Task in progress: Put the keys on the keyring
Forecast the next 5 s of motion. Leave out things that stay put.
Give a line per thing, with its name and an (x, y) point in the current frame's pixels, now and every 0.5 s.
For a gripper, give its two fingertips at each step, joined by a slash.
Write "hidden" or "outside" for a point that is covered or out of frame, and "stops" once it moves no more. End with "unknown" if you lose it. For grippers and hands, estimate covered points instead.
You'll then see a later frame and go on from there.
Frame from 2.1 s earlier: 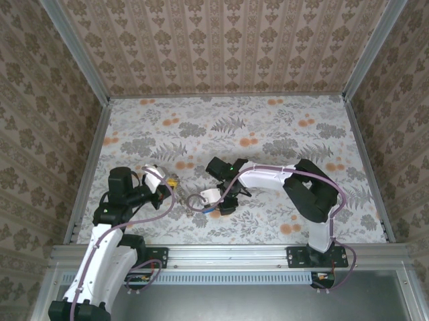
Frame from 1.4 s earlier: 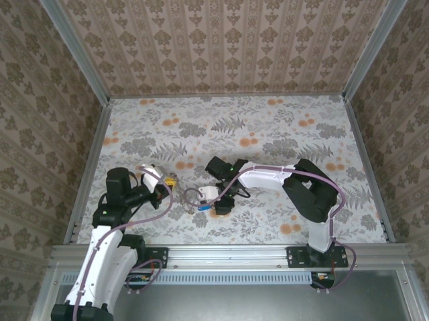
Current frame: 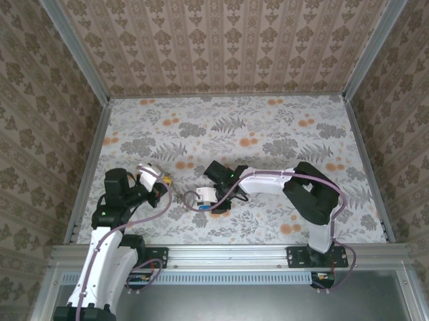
metal keyring plate with small rings: (178, 191) (178, 191) (178, 191) (179, 192) (189, 192) (194, 190) (196, 188) stops
key with blue tag: (208, 205) (212, 206) (214, 205) (218, 199) (208, 186) (200, 186) (200, 182) stops
robot's left gripper: (170, 180)/(170, 180) (170, 180)/(170, 180) (170, 180)/(170, 180) (172, 181)/(172, 181) (184, 183)/(184, 183) (190, 180)/(190, 180) (192, 177)/(192, 177) stops
robot's right gripper: (213, 211)/(212, 204) (217, 211)/(216, 206) (220, 208)/(220, 206) (220, 206)/(220, 205) (207, 183)/(207, 183) (197, 185)/(197, 184) (197, 181)/(198, 180) (199, 178)/(199, 178) (199, 179)/(199, 178) (197, 179)/(197, 178) (200, 175)/(200, 175)

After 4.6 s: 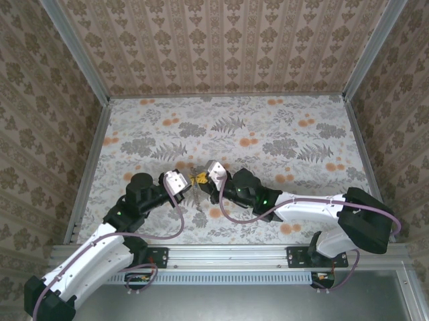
metal keyring plate with small rings: (196, 188) (200, 188) (203, 189) (205, 191) (211, 192) (214, 195) (222, 199) (224, 196) (230, 199) (231, 197) (232, 195)
key with blue tag: (198, 179) (201, 179) (204, 180) (207, 185) (214, 189) (217, 189) (221, 190) (225, 190) (229, 188) (231, 188) (234, 186)
robot's left gripper: (193, 179)/(193, 179) (193, 178)/(193, 178) (195, 177)/(195, 177) (202, 182)/(202, 182) (210, 185)/(210, 185) (212, 187)/(212, 187) (217, 187)/(217, 187) (216, 182)/(218, 187) (224, 181)/(225, 188) (226, 183)/(227, 190) (228, 185)/(228, 185)
robot's right gripper: (197, 178)/(197, 177) (200, 176)/(200, 176) (208, 174)/(212, 168) (213, 185)/(213, 176) (213, 190)/(213, 180) (216, 189)/(216, 182) (219, 188)/(219, 187) (225, 189)/(225, 188) (230, 189)/(230, 188) (231, 186)/(231, 186) (231, 185)/(231, 184)

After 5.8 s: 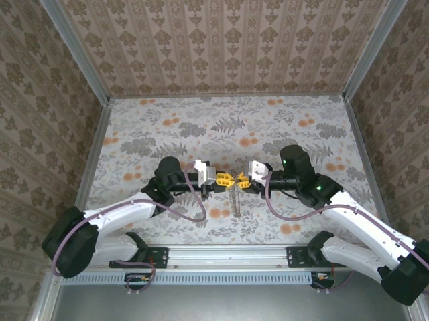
metal keyring plate with small rings: (235, 193) (234, 191) (235, 194) (238, 198) (238, 197) (239, 196) (237, 197) (238, 198) (236, 200) (241, 199) (241, 195)
robot's left gripper: (234, 182)/(234, 182) (236, 179)/(236, 186) (235, 184)/(235, 189) (238, 187)/(238, 187) (239, 187)/(239, 187) (239, 187)/(239, 187) (241, 187)/(241, 187) (241, 188)/(241, 189) (242, 188)/(242, 189) (239, 185)/(239, 190) (234, 183)/(235, 191)
robot's right gripper: (237, 184)/(237, 180) (238, 182)/(238, 182) (239, 184)/(239, 184) (240, 187)/(240, 187) (242, 190)/(242, 184) (245, 187)/(245, 186) (243, 193)/(244, 187) (244, 191)/(245, 184) (242, 191)/(242, 188) (244, 188)/(244, 188) (246, 187)/(246, 187)

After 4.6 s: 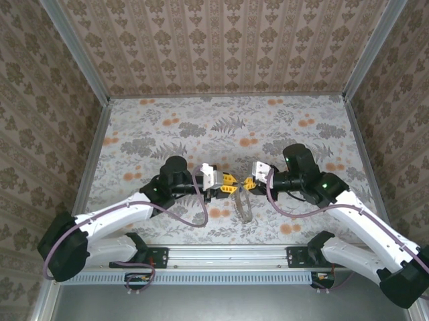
robot's left gripper: (237, 184)/(237, 189) (235, 183)/(235, 191) (240, 185)/(240, 190) (243, 187)/(243, 187) (245, 185)/(245, 186) (245, 188)/(245, 188) (242, 187)/(242, 187) (242, 186)/(242, 186) (242, 186)/(242, 187) (240, 185)/(240, 185) (239, 184)/(239, 185)
robot's right gripper: (244, 186)/(244, 185) (245, 188)/(245, 187) (243, 189)/(243, 188) (245, 188)/(245, 187) (246, 187)/(246, 186) (247, 187)/(247, 187) (247, 186)/(248, 181) (245, 187)/(245, 185) (247, 191)/(248, 182) (241, 197)/(243, 184) (236, 191)/(237, 185)

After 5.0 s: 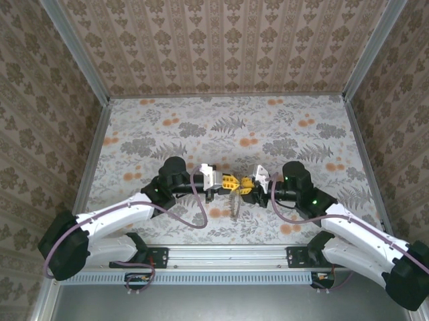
metal keyring plate with small rings: (235, 196) (234, 199) (239, 197) (239, 198) (241, 197) (242, 196) (244, 194) (251, 184) (240, 169) (213, 180) (196, 202)
key with blue tag: (242, 187) (243, 187) (243, 186) (243, 186) (243, 185) hidden hidden hidden (238, 157) hidden hidden
robot's left gripper: (239, 185)/(239, 185) (234, 187)/(234, 187) (236, 186)/(236, 186) (238, 185)/(238, 185) (238, 186)/(238, 186) (237, 186)/(237, 186) (240, 183)/(240, 184) (229, 169)/(233, 179) (161, 150)/(184, 155) (135, 164)/(158, 159) (128, 169)/(151, 161)
robot's right gripper: (236, 191)/(237, 185) (242, 189)/(242, 189) (243, 186)/(243, 185) (244, 184)/(244, 184) (245, 184)/(245, 184) (242, 182)/(242, 181) (245, 181)/(245, 180) (257, 158)/(256, 158) (248, 133)/(247, 132) (223, 157)/(222, 157) (207, 183)/(207, 182)

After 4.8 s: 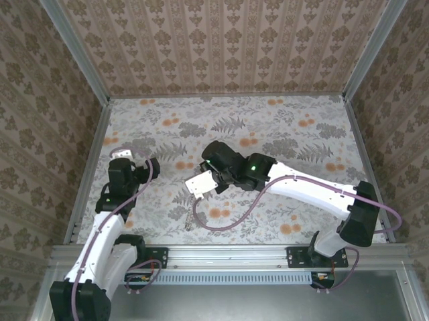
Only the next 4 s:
metal keyring plate with small rings: (195, 201) (198, 204) (230, 208) stops
robot's left gripper: (129, 168)/(152, 161) (130, 176)/(152, 167) (130, 178)/(152, 169) (128, 177)/(150, 168) (135, 146)/(161, 148) (140, 158)/(164, 164) (134, 156)/(157, 159) (131, 150)/(154, 151) (131, 150)/(154, 151)
robot's right gripper: (204, 173)/(204, 173) (224, 189)/(224, 188) (259, 202)/(259, 201) (270, 194)/(269, 187) (274, 141)/(298, 122) (285, 151)/(311, 147) (289, 153)/(313, 153) (289, 148)/(312, 148) (289, 147)/(312, 148)

